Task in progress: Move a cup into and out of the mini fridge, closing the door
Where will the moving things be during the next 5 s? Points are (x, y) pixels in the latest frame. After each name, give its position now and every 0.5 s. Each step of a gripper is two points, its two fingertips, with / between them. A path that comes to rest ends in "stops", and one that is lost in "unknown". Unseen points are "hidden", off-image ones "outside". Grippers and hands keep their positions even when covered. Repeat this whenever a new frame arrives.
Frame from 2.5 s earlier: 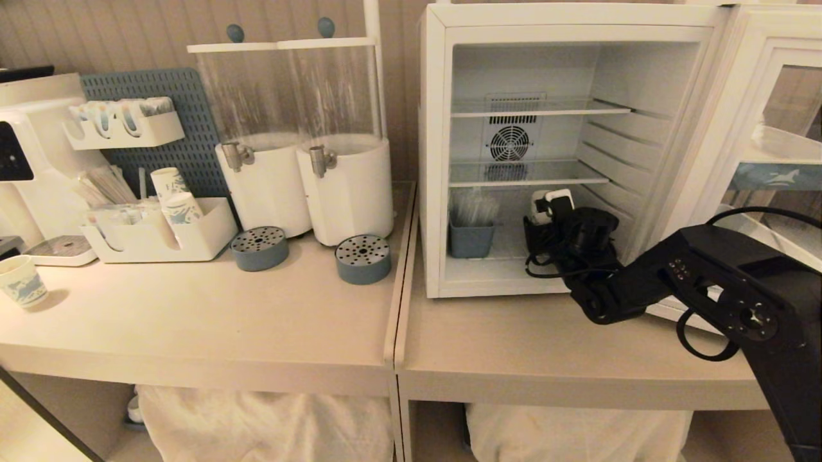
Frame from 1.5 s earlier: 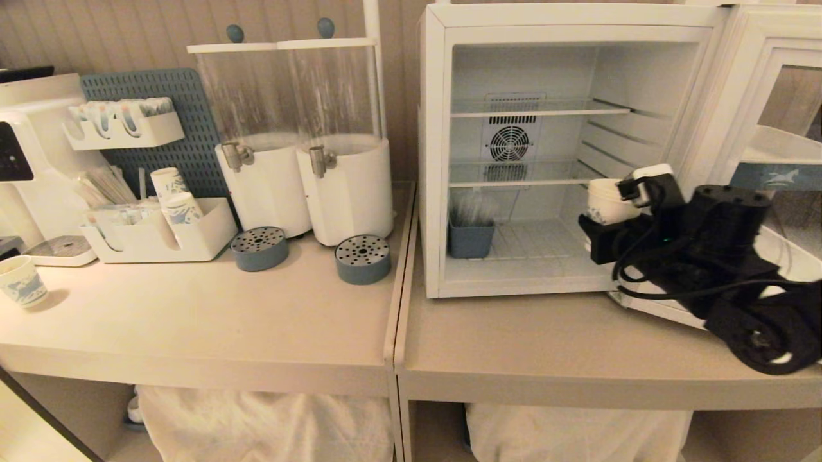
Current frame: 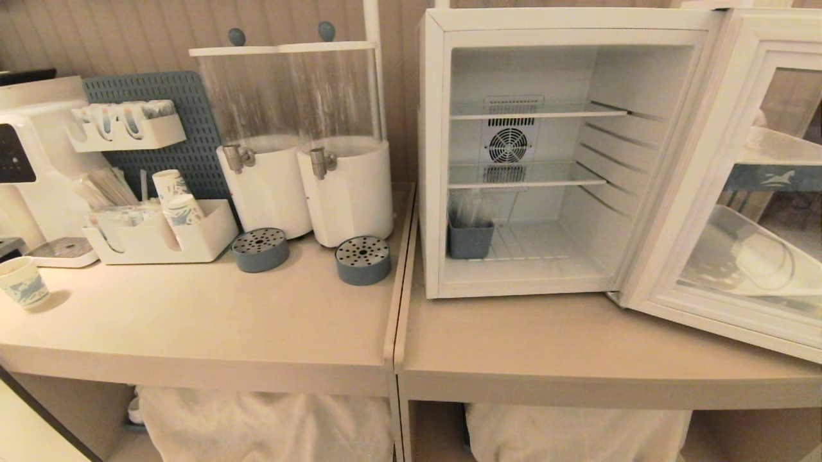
white paper cup with blue print: hidden hidden hidden hidden hidden hidden hidden hidden hidden (682, 255) (584, 250)
mini fridge door with glass window: (751, 184) (754, 184) (767, 192) (787, 212) (803, 247) (809, 269) hidden hidden hidden hidden hidden
robot's right gripper: outside outside outside outside outside outside outside outside (781, 270)/(821, 276) (639, 278)/(659, 273) (563, 252)/(591, 245)

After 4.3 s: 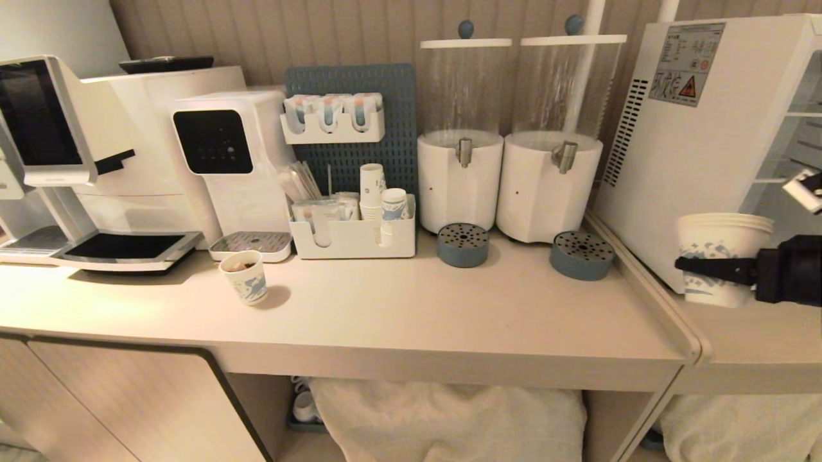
white paper cup with blue print: (721, 259) (604, 246) (558, 261) (543, 270) (546, 272) stops
robot's right gripper: (671, 275)/(690, 274) (580, 259)/(606, 250) (542, 273)/(569, 267) (528, 294)/(553, 288) (530, 301)/(554, 295) (533, 311)/(565, 302) (536, 321)/(580, 306) (576, 322)/(630, 306) (751, 295)/(753, 295) outside outside

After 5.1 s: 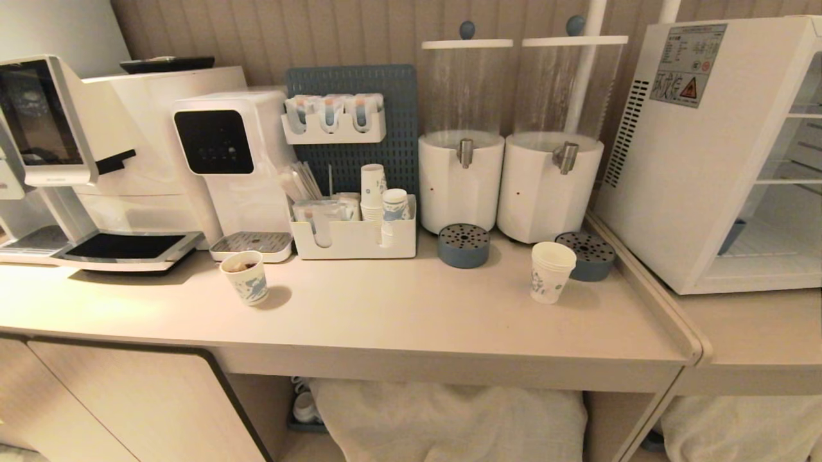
white paper cup with blue print: (552, 272) (545, 263) (528, 245) (483, 245) (437, 246) (390, 248) (345, 248) (301, 249) (258, 250) (221, 251) (204, 252)
mini fridge door with glass window: hidden hidden (814, 255) (801, 227) (789, 193) (769, 172) (749, 167) (727, 168) (704, 169) (672, 169) (654, 171)

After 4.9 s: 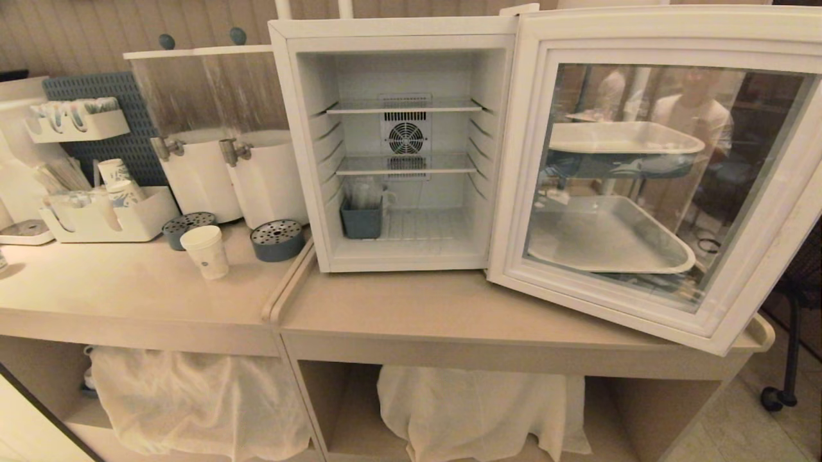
white paper cup with blue print: (205, 252) (189, 259) (138, 278) stops
mini fridge door with glass window: (655, 169) (649, 179) (636, 196) (638, 195) (638, 195) (638, 197) (638, 205) (635, 220) (626, 233) (613, 232) (601, 231)

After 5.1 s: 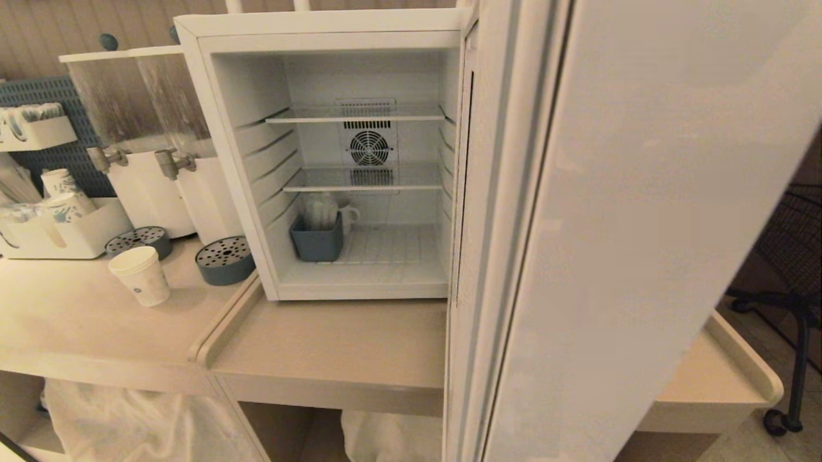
white paper cup with blue print: (140, 276) (140, 276) (140, 276) (140, 276) (140, 276) (140, 276) (140, 276) (140, 276) (140, 276) (152, 267) (172, 251)
mini fridge door with glass window: (597, 231) (499, 229) (400, 226) (323, 215) (330, 175) (334, 168) (334, 168) (334, 168) (334, 168) (340, 165) (348, 156)
robot's right gripper: outside (611, 232)/(610, 233) (500, 289)/(500, 288) (452, 282)/(453, 282) (443, 257)/(444, 256) (517, 221)/(518, 221) outside outside outside outside outside

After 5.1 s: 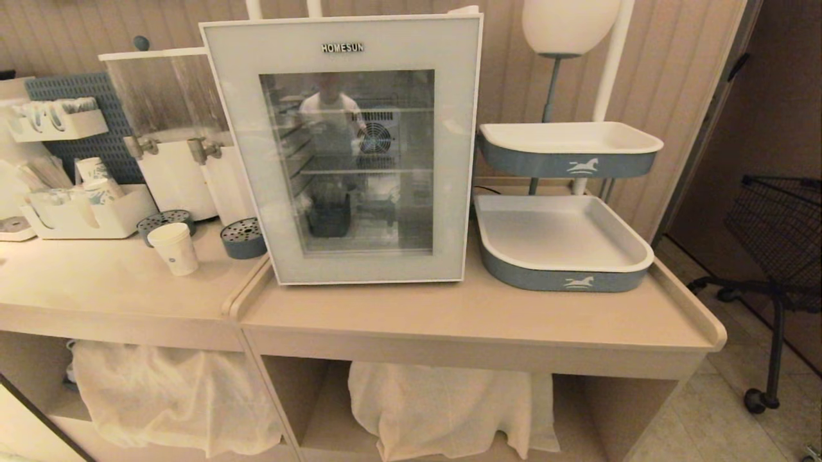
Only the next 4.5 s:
white paper cup with blue print: (175, 249) (215, 248) (256, 247) (297, 246) (340, 245) (384, 244) (428, 244) (473, 242) (513, 241) (533, 241)
mini fridge door with glass window: (349, 155) (408, 154) (466, 152) (522, 151) (575, 151) (627, 151) (682, 151) (724, 150) (748, 153) (760, 157)

